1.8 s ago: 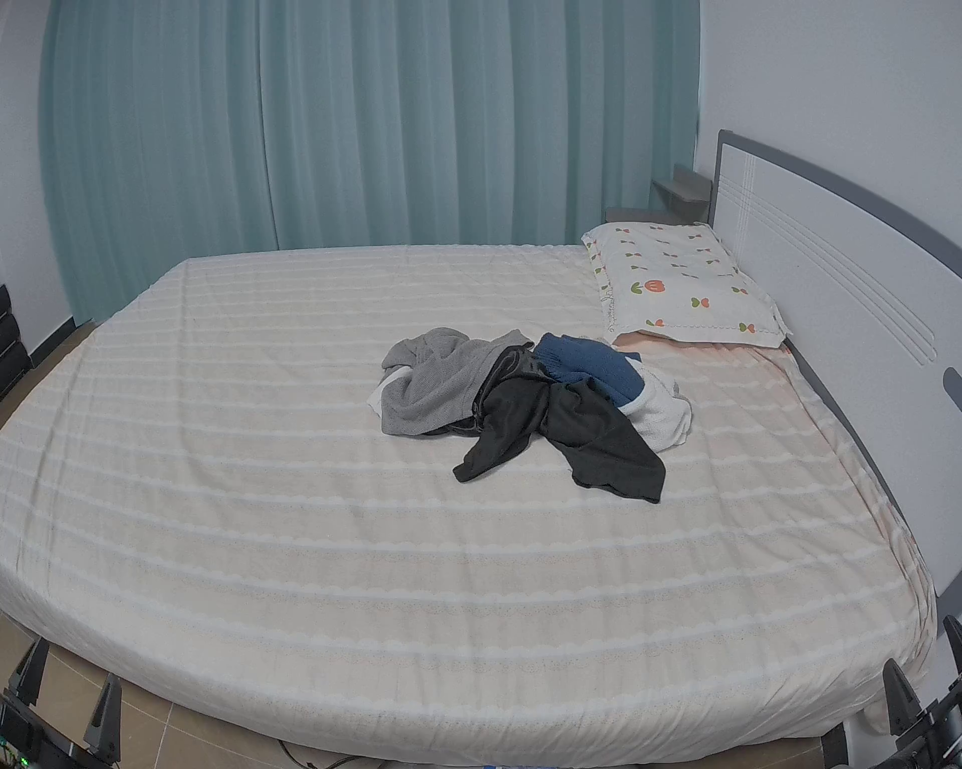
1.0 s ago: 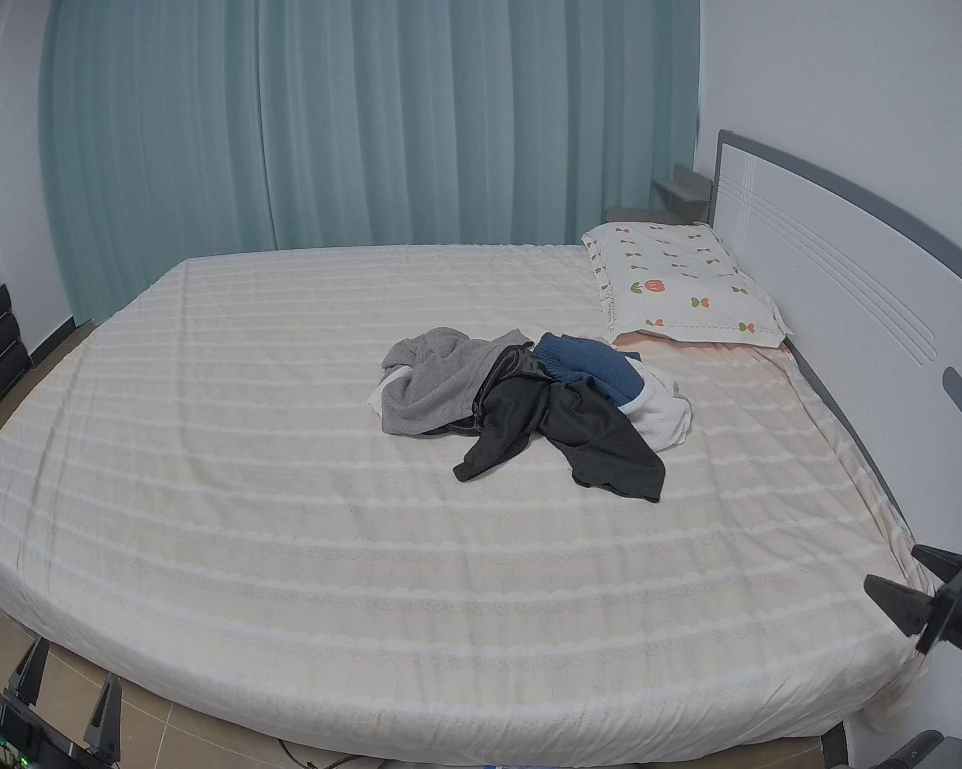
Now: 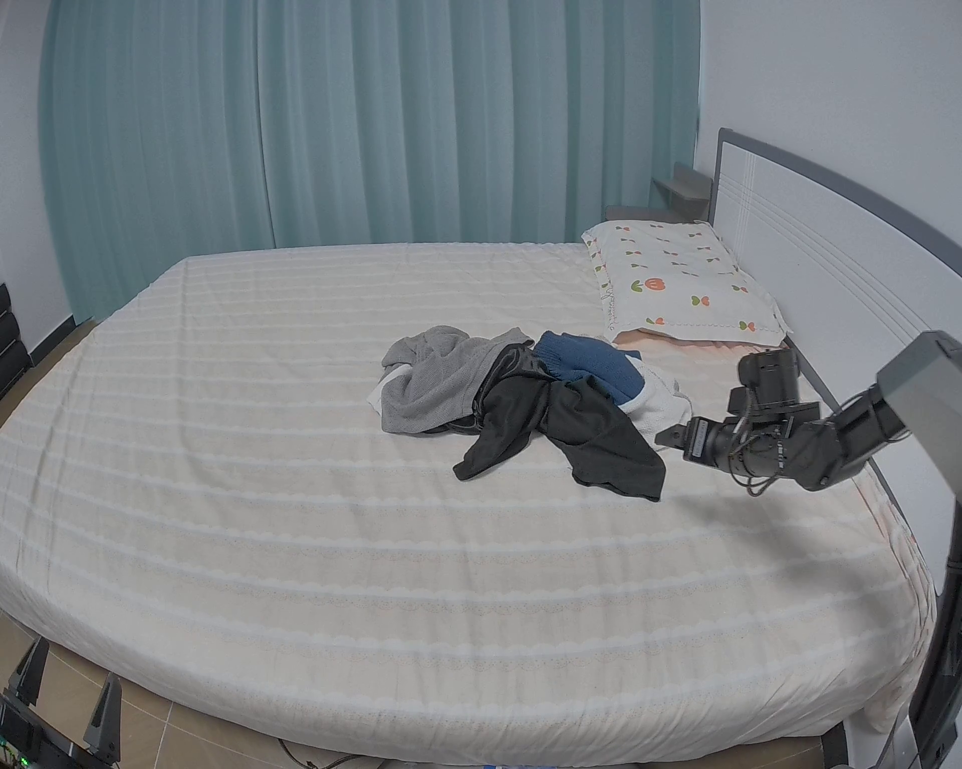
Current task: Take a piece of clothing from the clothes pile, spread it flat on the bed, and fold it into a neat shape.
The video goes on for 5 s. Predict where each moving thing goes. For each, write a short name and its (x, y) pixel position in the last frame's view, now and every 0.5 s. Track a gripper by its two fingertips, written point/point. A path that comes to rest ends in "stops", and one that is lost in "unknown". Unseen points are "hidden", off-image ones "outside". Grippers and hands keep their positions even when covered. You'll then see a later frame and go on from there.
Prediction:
black T-shirt: (564, 430) (564, 430) (564, 430) (561, 428) (556, 433) (598, 443) (652, 454) (650, 457) (646, 459) (648, 452) (653, 444)
robot's left gripper: (47, 641)/(114, 677) (47, 641)/(114, 677) (47, 641)/(114, 677) (47, 641)/(114, 677) (47, 641)/(114, 677) (47, 641)/(115, 677) (15, 603)/(67, 638) (100, 546)/(158, 574) (261, 517)/(334, 530) (405, 531)/(478, 545) (443, 511)/(513, 524)
robot's right gripper: (652, 431)/(707, 449) (611, 455)/(665, 472) (631, 470)/(635, 471) (620, 463)/(623, 465) (649, 424)/(652, 427) (706, 300)/(707, 306) (743, 253)/(744, 260) (736, 260)/(737, 267) (722, 274)/(723, 280) (726, 248)/(727, 255) (735, 230)/(736, 237)

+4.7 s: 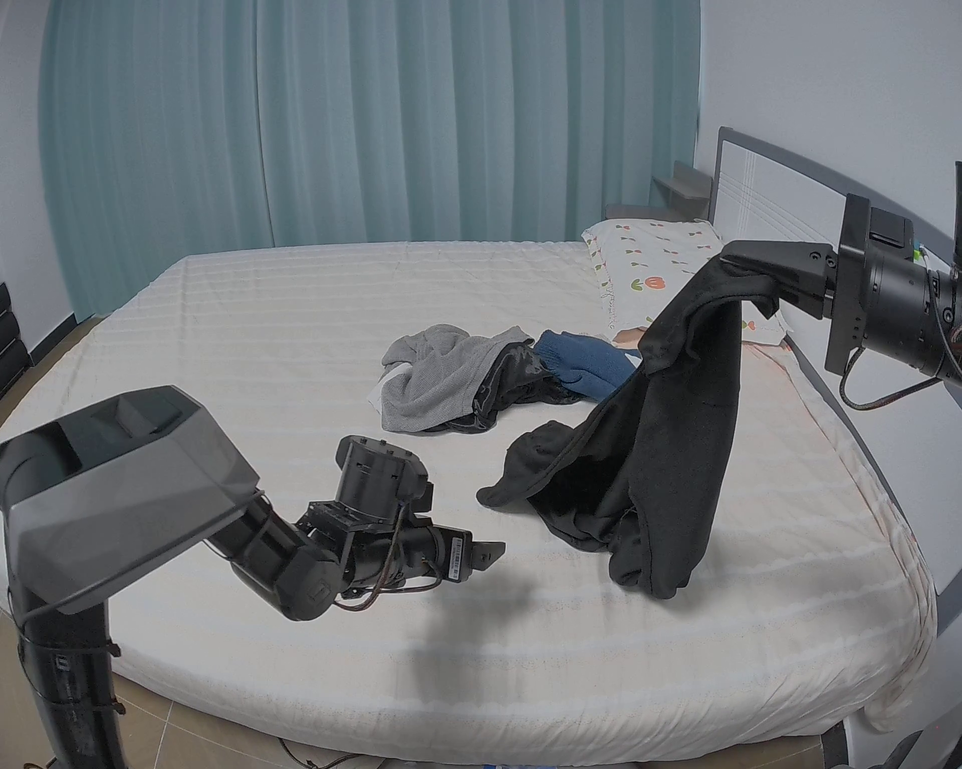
black T-shirt: (651, 448) (654, 442) (657, 437) (649, 457) (610, 467) (574, 487) (552, 524) (545, 538) (544, 530) (560, 523) (588, 510)
robot's left gripper: (428, 527)/(500, 540) (456, 505)/(523, 517) (488, 493)/(522, 494) (487, 480)/(491, 479) (429, 371)/(433, 368) (381, 350)/(385, 346) (396, 462)/(400, 458) (412, 500)/(415, 497) (414, 490)/(417, 487) (402, 469)/(405, 465) (390, 452)/(393, 448)
robot's right gripper: (733, 237)/(734, 244) (735, 226)/(736, 233) (737, 218)/(738, 225) (728, 264)/(729, 270) (701, 254)/(703, 259) (700, 266)/(702, 270) (653, 397)/(655, 400) (631, 426)/(633, 429) (629, 429)/(631, 432) (634, 423)/(637, 427) (654, 396)/(656, 400)

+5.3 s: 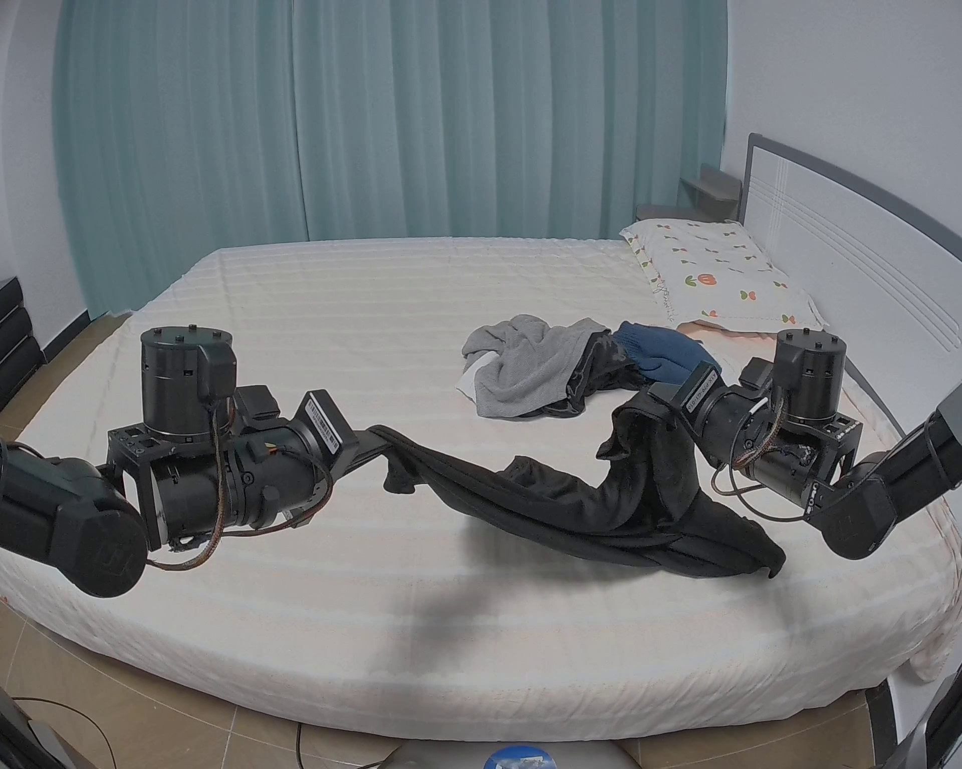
black T-shirt: (601, 502) (604, 500) (598, 496) (594, 493) (594, 490) (591, 507) (582, 514) (565, 479) (557, 423) (556, 437) (556, 502)
robot's left gripper: (383, 445)/(385, 441) (375, 433)/(377, 429) (370, 430)/(372, 426) (365, 426)/(368, 422) (363, 424)/(365, 420) (363, 447)/(366, 444) (344, 491)/(347, 487) (261, 413)/(263, 407) (258, 257)/(261, 251) (332, 294)/(335, 289) (376, 361)/(379, 357)
robot's right gripper: (657, 382)/(660, 386) (660, 371)/(662, 375) (659, 370)/(661, 374) (659, 371)/(661, 375) (663, 359)/(665, 363) (687, 378)/(689, 382) (739, 399)/(740, 402) (848, 294)/(849, 300) (897, 73)/(898, 79) (792, 128)/(795, 133) (729, 226)/(732, 230)

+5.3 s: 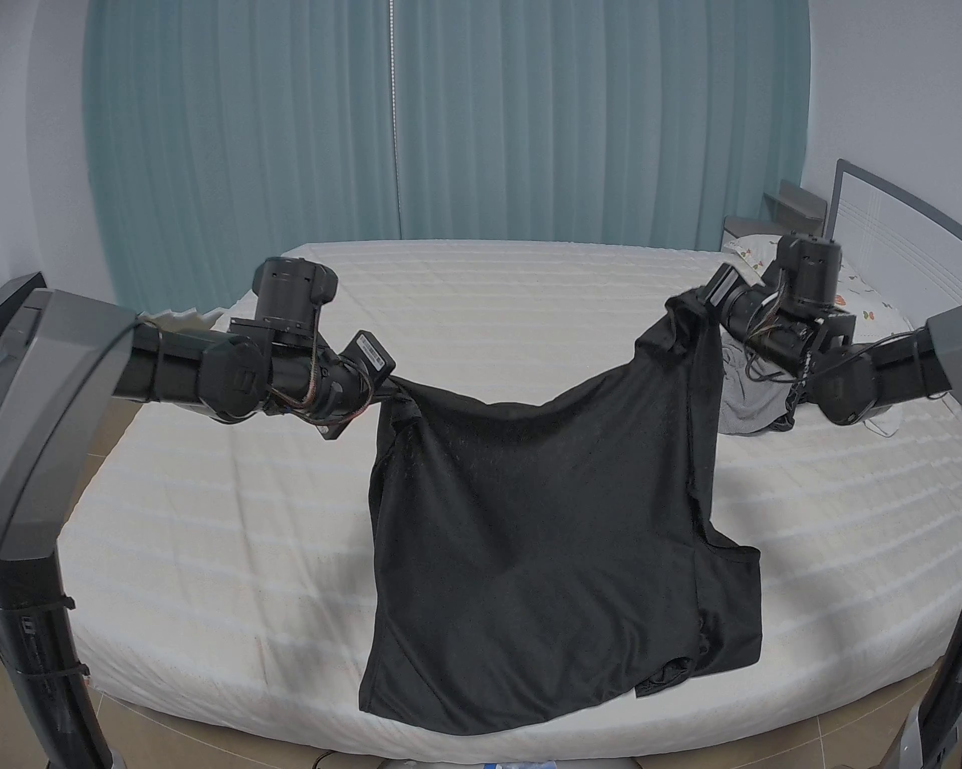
black T-shirt: (556, 541) (551, 569) (548, 573) (547, 573) (547, 577) (547, 577) (547, 577) (546, 572) (544, 564) stops
robot's left gripper: (394, 399)/(396, 395) (406, 435)/(409, 432) (385, 464)/(426, 415) (344, 443)/(381, 392) (346, 469)/(384, 421) (355, 479)/(395, 434) (360, 485)/(399, 443) (370, 458)/(372, 455) (344, 394)/(346, 391) (338, 410)/(351, 394) (321, 440)/(358, 392)
robot's right gripper: (701, 301)/(704, 304) (678, 385)/(681, 387) (670, 392)/(711, 428) (703, 372)/(730, 424) (698, 409)/(712, 468) (701, 417)/(714, 476) (699, 420)/(712, 479) stops

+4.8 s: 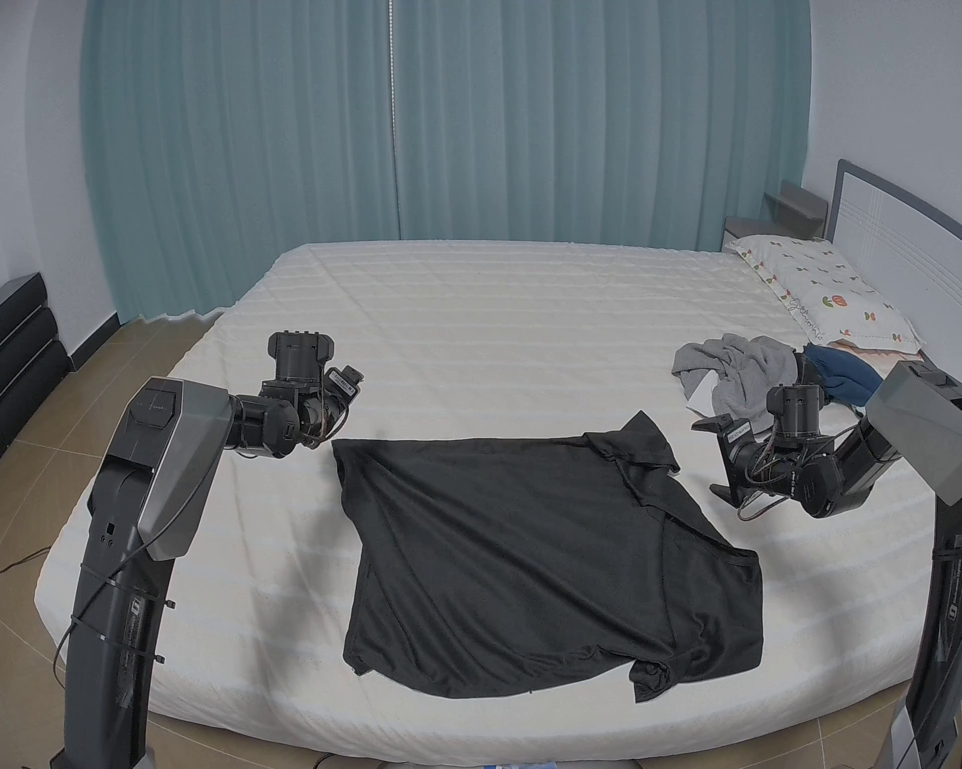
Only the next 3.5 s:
black T-shirt: (541, 559) (541, 559) (541, 559) (542, 559) (544, 558) (547, 554) (547, 541) (546, 518)
robot's left gripper: (322, 430)/(358, 384) (319, 464)/(356, 413) (320, 521)/(356, 466) (333, 542)/(369, 485) (336, 559)/(374, 504) (333, 565)/(372, 513) (344, 587)/(387, 537) (351, 609)/(399, 563)
robot's right gripper: (698, 422)/(713, 480) (670, 434)/(691, 492) (632, 461)/(661, 515) (625, 458)/(658, 507) (702, 414)/(724, 466) (725, 412)/(736, 469) (720, 415)/(729, 474) (714, 416)/(724, 476)

